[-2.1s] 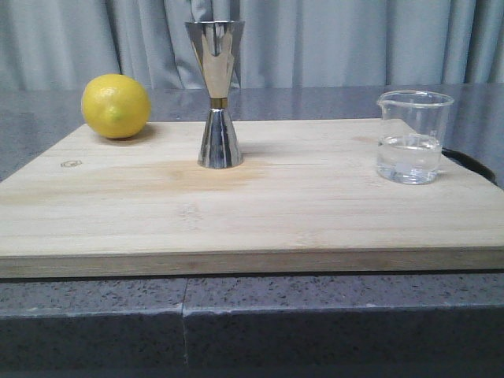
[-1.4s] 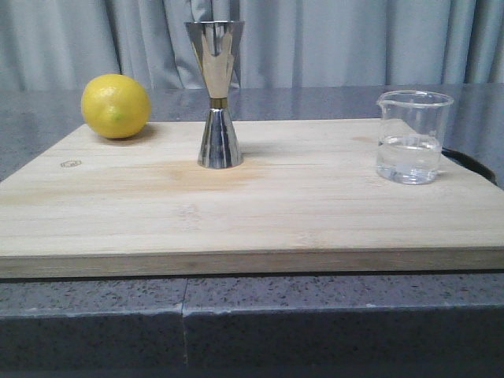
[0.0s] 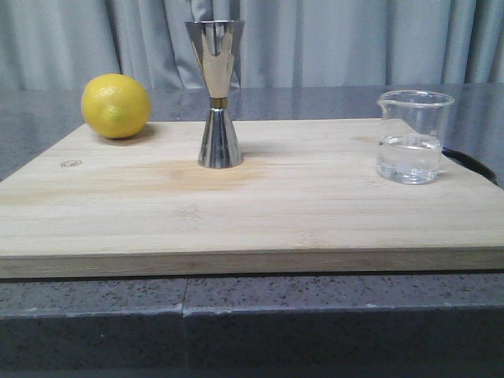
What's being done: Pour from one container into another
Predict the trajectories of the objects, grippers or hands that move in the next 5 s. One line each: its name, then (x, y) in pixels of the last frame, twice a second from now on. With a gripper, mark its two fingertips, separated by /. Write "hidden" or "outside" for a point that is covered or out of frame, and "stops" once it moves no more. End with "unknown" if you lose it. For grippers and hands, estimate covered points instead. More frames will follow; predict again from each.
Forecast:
steel double-cone jigger: (217, 94) (217, 94) (217, 94) (217, 94) (217, 94) (217, 94) (217, 94) (217, 94) (217, 93) (218, 92) (220, 82)
robot's left gripper: outside outside outside outside outside outside (124, 103)/(135, 107) (196, 108)/(201, 110) (254, 77)/(261, 79) (256, 71)/(262, 73) (258, 63)/(263, 64)

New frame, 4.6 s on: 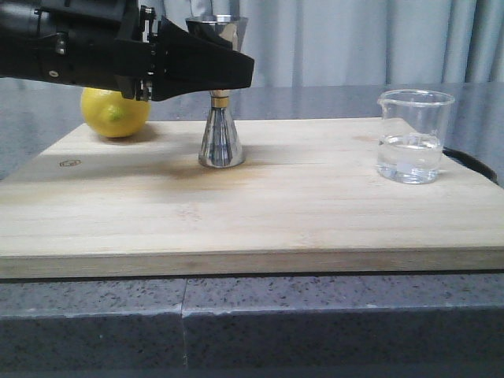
steel double-cone jigger: (218, 91) (221, 79) (223, 72) stops
robot's left gripper: (256, 71)/(262, 73) (259, 57)/(264, 59) (260, 51)/(265, 51) stops
robot's right gripper: outside outside outside outside (397, 77)/(454, 71) (408, 120)/(466, 106) (364, 144)/(419, 129) (360, 152)/(398, 140) (350, 118)/(388, 109) outside outside

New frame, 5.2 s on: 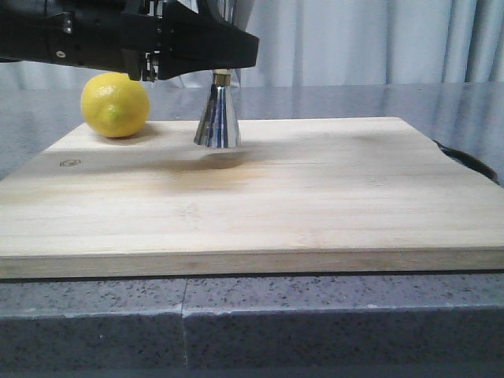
robot's right gripper: outside outside outside outside outside outside outside outside outside outside (396, 33)/(431, 26)

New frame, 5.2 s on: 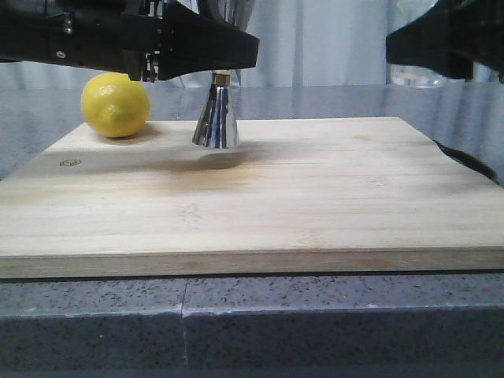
steel double-cone jigger: (222, 72) (222, 72) (222, 72) (222, 72) (222, 72) (222, 72) (222, 72) (222, 72) (224, 79) (226, 89) (226, 89)
small clear glass beaker: (420, 43) (391, 104) (388, 110) (386, 115) stops
robot's left gripper: (260, 52)/(265, 51) (260, 52)/(265, 51) (260, 52)/(265, 51) (260, 52)/(265, 51) (260, 52)/(265, 51) (260, 52)/(265, 52) (260, 52)/(265, 52) (260, 52)/(265, 52) (261, 65)/(266, 65) (264, 76)/(269, 76) (264, 74)/(269, 74)
robot's right gripper: (381, 63)/(414, 56) (352, 119)/(382, 110) (346, 132)/(379, 121) (365, 132)/(418, 120) (480, 113)/outside outside outside stops

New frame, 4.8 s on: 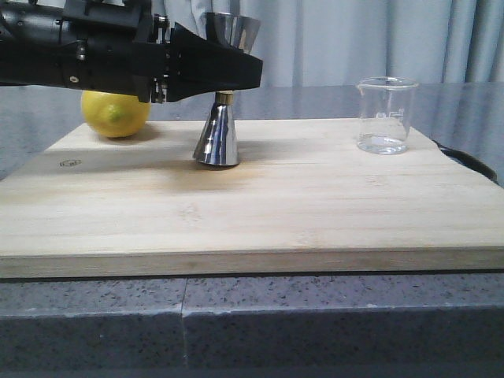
steel double-cone jigger: (226, 89) (225, 88) (225, 88) (224, 89) (220, 91) (209, 93) stops
robot's left gripper: (264, 75)/(269, 75) (265, 73)/(269, 74) (265, 77)/(269, 78) (266, 81)/(269, 83) (262, 94)/(265, 98) (257, 110)/(262, 117) (206, 92)/(213, 105) outside outside outside outside

